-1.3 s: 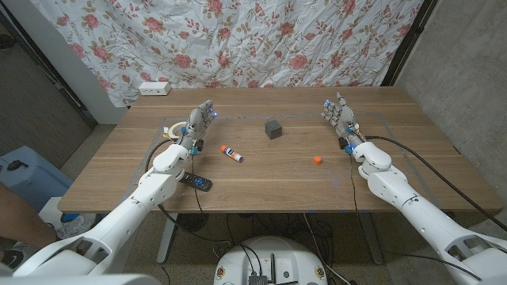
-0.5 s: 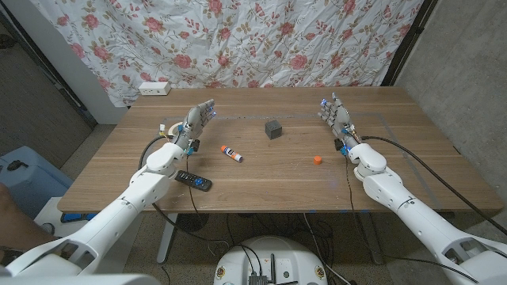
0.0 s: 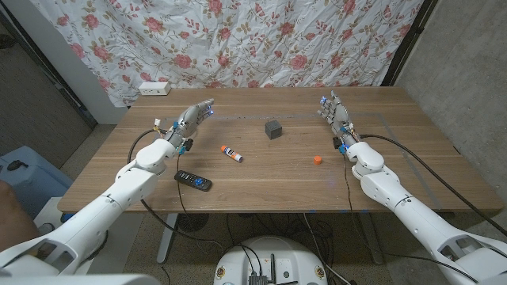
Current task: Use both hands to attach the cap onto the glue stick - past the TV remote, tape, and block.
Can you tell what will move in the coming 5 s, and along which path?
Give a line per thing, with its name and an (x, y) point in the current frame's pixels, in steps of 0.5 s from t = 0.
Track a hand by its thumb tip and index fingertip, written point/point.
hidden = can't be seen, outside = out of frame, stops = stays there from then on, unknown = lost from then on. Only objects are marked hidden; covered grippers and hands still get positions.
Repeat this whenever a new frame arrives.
left robot hand: (210, 108)/(213, 100) (216, 109)/(219, 100) (222, 110)/(225, 101) (227, 113)/(230, 103) (228, 121)/(233, 109) (227, 129)/(234, 116) (225, 137)/(235, 123) (223, 144)/(236, 130) (224, 150)/(237, 135) (226, 156)/(239, 139) (227, 158)/(240, 143)

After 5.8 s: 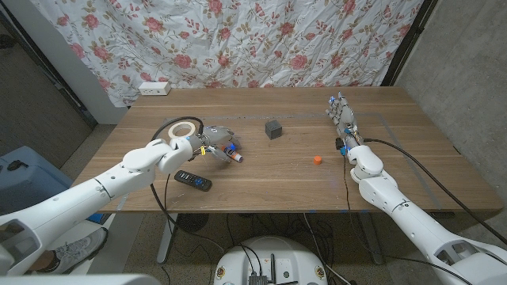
white and orange glue stick: (231, 154) (231, 154) (231, 154) (231, 154) (232, 154) (232, 154) (231, 152) (229, 146) (230, 140) (233, 136) (237, 134)
left robot hand: (230, 162)/(241, 148) (229, 161)/(240, 149) (229, 159)/(240, 150) (229, 158)/(239, 150) (229, 157)/(237, 150) (230, 158)/(233, 151) (229, 157)/(231, 150) (228, 150)/(229, 144) (228, 144)/(229, 138) (231, 140)/(232, 134) (235, 137)/(237, 132)
right robot hand: (337, 106)/(340, 93) (337, 106)/(340, 93) (337, 106)/(340, 93) (337, 106)/(340, 93) (337, 106)/(340, 93) (337, 106)/(340, 93) (337, 106)/(340, 92) (336, 105)/(339, 92) (334, 104)/(336, 90) (332, 107)/(333, 91) (332, 109)/(330, 95)

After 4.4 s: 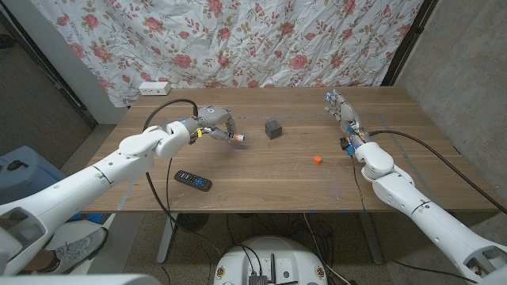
white and orange glue stick: (232, 136) (236, 135) (241, 133) (246, 131) (251, 129) (254, 124) (258, 122) (261, 122) (261, 122) (265, 121) (266, 123)
left robot hand: (230, 140)/(231, 135) (234, 137)/(236, 132) (239, 135)/(242, 130) (243, 132)/(246, 128) (247, 130)/(251, 125) (251, 127)/(253, 121) (254, 124)/(256, 120) (257, 124)/(259, 120) (258, 124)/(261, 120) (260, 123)/(263, 119) (261, 125)/(265, 120)
right robot hand: (332, 106)/(334, 90) (332, 109)/(330, 94) (333, 112)/(327, 97) (326, 114)/(326, 101) (320, 118)/(325, 106) (316, 130)/(320, 112) (315, 139)/(317, 117) (318, 148)/(317, 127) (317, 157)/(314, 131) (316, 162)/(311, 138) (318, 166)/(312, 143)

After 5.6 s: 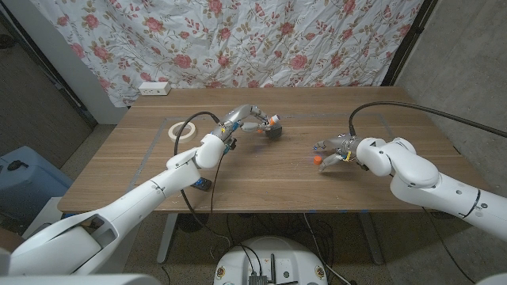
right robot hand: (319, 171)/(312, 150) (319, 168)/(311, 151) (318, 167)/(312, 152) (318, 166)/(313, 154) (317, 165)/(314, 154) (317, 164)/(314, 154) (317, 164)/(314, 154) (316, 163)/(314, 154) (315, 162)/(314, 154) (316, 160)/(315, 151) (318, 155)/(316, 146)

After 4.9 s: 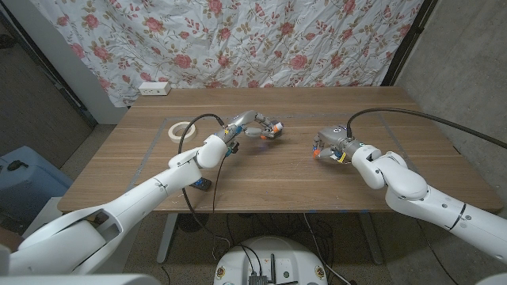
white and orange glue stick: (273, 131) (274, 132) (276, 133) (278, 132) (281, 131) (283, 130) (286, 128) (288, 127) (289, 129) stops
orange cap: (317, 153) (318, 145) (318, 139) (318, 132) (320, 126) (321, 122) (321, 117) (320, 113) (316, 112) (311, 114) (308, 115)
left robot hand: (266, 132)/(272, 127) (268, 134)/(273, 129) (270, 135)/(276, 129) (273, 135)/(278, 129) (275, 133)/(280, 128) (277, 132)/(282, 126) (280, 130)/(284, 125) (282, 129)/(286, 124) (283, 131)/(288, 126) stops
right robot hand: (318, 157)/(315, 148) (319, 149)/(316, 141) (319, 142)/(317, 134) (320, 135)/(318, 127) (321, 129)/(321, 121) (323, 124)/(322, 117) (324, 120)/(323, 112) (323, 116)/(322, 108) (320, 113)/(318, 107) (315, 115)/(313, 109) (312, 117)/(310, 110)

